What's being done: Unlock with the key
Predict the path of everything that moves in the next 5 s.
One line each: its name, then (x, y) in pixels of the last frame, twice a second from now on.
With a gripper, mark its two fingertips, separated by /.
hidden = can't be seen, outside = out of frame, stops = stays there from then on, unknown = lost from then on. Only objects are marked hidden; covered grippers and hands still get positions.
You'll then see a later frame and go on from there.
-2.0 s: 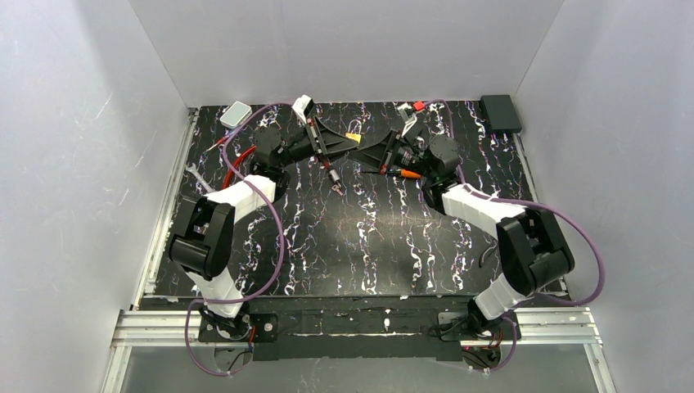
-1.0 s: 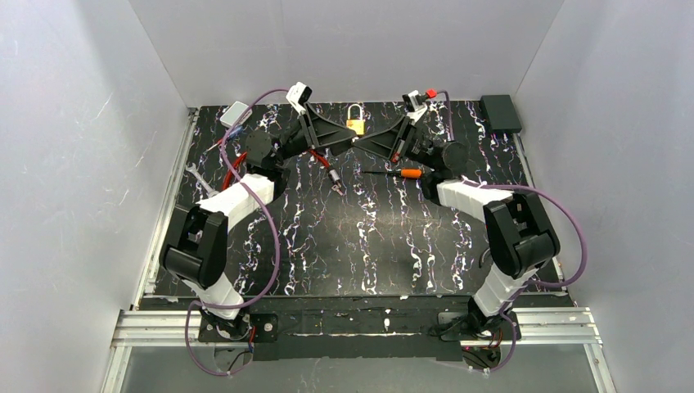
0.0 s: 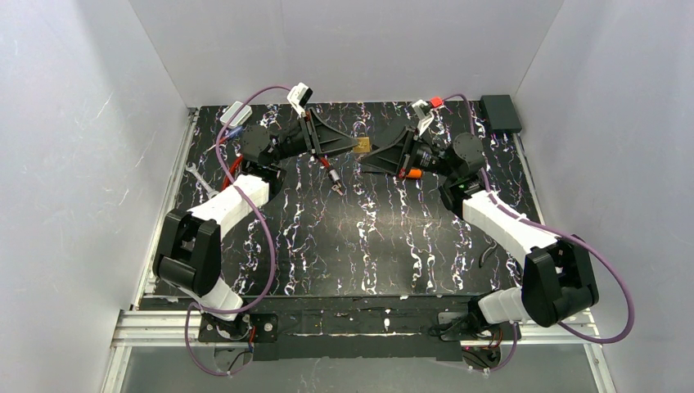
brass padlock: (362, 141) (362, 143) (362, 144) (363, 145) (362, 149) (348, 151) (337, 162) (331, 167) (331, 166) (332, 164) (335, 158)
robot's left gripper: (358, 144)/(357, 144) (358, 145)/(357, 145) (359, 146)/(358, 145) (361, 149)/(361, 149) (363, 151)/(363, 151) (345, 154)/(346, 153) (335, 161)/(336, 161) (335, 162)/(335, 162) (334, 161)/(335, 161) (333, 160)/(334, 160) (334, 156)/(335, 156)
robot's right gripper: (362, 158)/(362, 158) (362, 159)/(362, 159) (362, 160)/(362, 160) (361, 162)/(361, 162) (366, 168)/(372, 158) (349, 170)/(363, 162) (331, 176)/(345, 169) (333, 175)/(345, 169) (333, 175)/(343, 170) (336, 170)/(336, 170) (337, 166)/(338, 166)

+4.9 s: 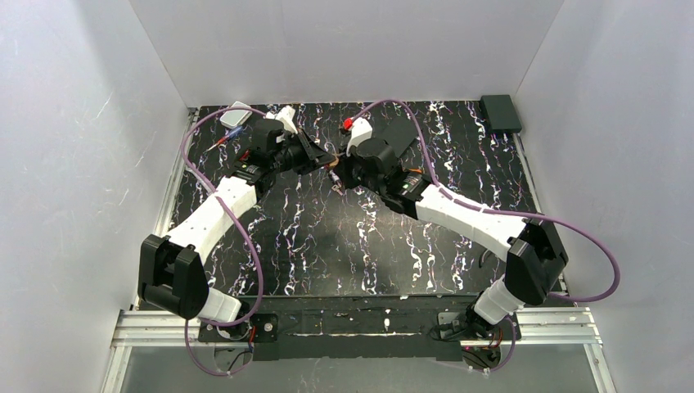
brass padlock: (333, 162) (341, 148) (346, 140) (351, 136) (355, 137) (355, 140) (357, 144) (359, 148) (360, 151) (358, 158) (349, 163)
robot's left gripper: (333, 158)/(334, 158) (341, 148)/(341, 148) (346, 143)/(346, 143) (350, 138)/(350, 138) (353, 142)/(353, 142) (352, 144)/(352, 144) (356, 148)/(356, 148) stops
robot's right gripper: (336, 168)/(337, 168) (346, 157)/(346, 157) (354, 151)/(354, 151) (358, 145)/(358, 145) (358, 146)/(358, 146) (372, 155)/(382, 151) (369, 153)/(376, 146) (361, 154)/(363, 150) (359, 156)/(359, 156) (362, 165)/(362, 165) (359, 169)/(359, 169)

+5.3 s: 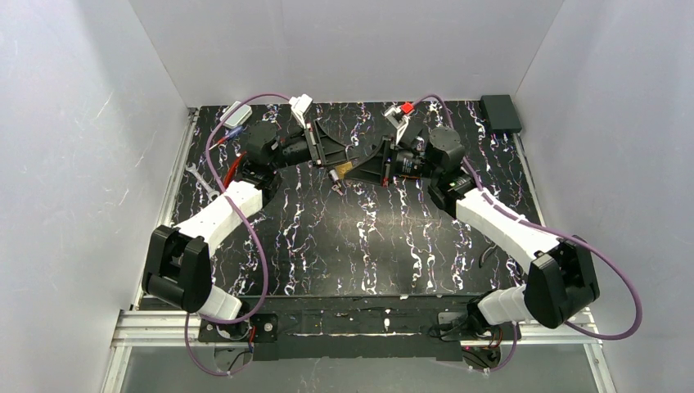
brass padlock: (344, 166) (343, 162) (356, 154) (383, 148) (388, 198) (376, 204) (361, 201) (351, 199) stops
small silver key: hidden hidden hidden (383, 155) hidden (376, 214) (362, 211) (351, 208) stops
robot's left gripper: (356, 154)/(358, 154) (353, 153)/(356, 152) (352, 149)/(356, 148) (353, 152)/(357, 152) (335, 151)/(350, 150) (313, 154)/(335, 150) (310, 155)/(333, 152) (308, 155)/(332, 152) (307, 156)/(331, 153) (302, 154)/(328, 152) (293, 151)/(323, 155)
robot's right gripper: (345, 174)/(346, 174) (345, 169)/(345, 168) (354, 161)/(354, 160) (384, 151)/(384, 150) (389, 204)/(390, 204) (378, 209)/(378, 209) (359, 205)/(359, 205) (350, 195)/(355, 201) (352, 197)/(361, 202) (367, 174)/(388, 171) (401, 170)/(428, 166)

